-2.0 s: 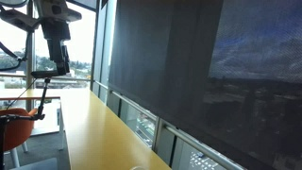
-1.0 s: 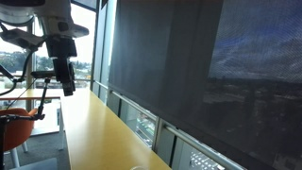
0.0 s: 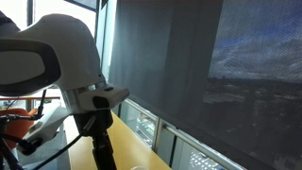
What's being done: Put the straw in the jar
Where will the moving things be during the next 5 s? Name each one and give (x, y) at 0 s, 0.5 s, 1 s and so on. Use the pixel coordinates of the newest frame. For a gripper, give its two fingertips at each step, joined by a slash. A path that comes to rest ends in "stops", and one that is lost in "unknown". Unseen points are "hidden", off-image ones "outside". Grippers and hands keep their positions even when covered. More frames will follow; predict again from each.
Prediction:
gripper: outside/(107, 157) outside outside outside outside outside outside outside outside outside outside

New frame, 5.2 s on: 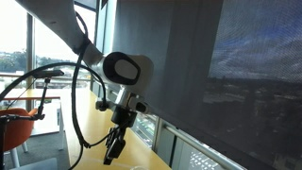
clear plastic straw: (114, 163) (114, 164) (114, 164) (114, 165) (114, 165) (115, 165) (118, 164) (117, 164) (118, 165) (121, 165) (122, 165)
gripper: (107, 166)/(107, 164) (113, 159)/(112, 157) (120, 168)/(120, 168) outside/(117, 168) outside/(117, 168) outside/(118, 168) outside outside/(118, 168) (117, 168)/(117, 167) (118, 168)/(118, 167) (121, 168)/(121, 167)

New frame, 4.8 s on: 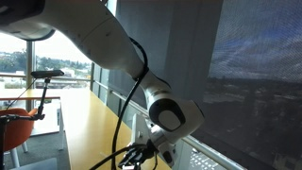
gripper: (119, 168)/(120, 167) outside/(123, 165) outside/(128, 158) (121, 168)/(121, 148) (109, 141)/(102, 127) (104, 144)/(90, 132) (109, 153)/(88, 146) (118, 152)/(93, 152) (117, 157)/(92, 160) (120, 157)/(94, 161) (124, 159)/(100, 163)

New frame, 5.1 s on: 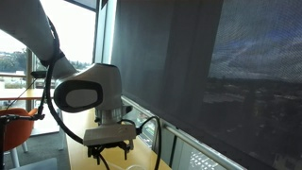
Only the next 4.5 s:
clear plastic straw: (123, 168) (127, 168) (130, 168) (130, 168) (130, 168) (130, 168) (131, 168) (132, 167) (137, 165) (140, 165)
gripper: (125, 158)/(101, 163) (134, 151)/(111, 156) (151, 140)/(129, 145) (154, 137)/(132, 142) (139, 143)/(117, 147) (131, 147)/(109, 151) (134, 150)/(111, 154) (142, 151)/(118, 155) (154, 150)/(131, 153) (158, 145)/(135, 147)

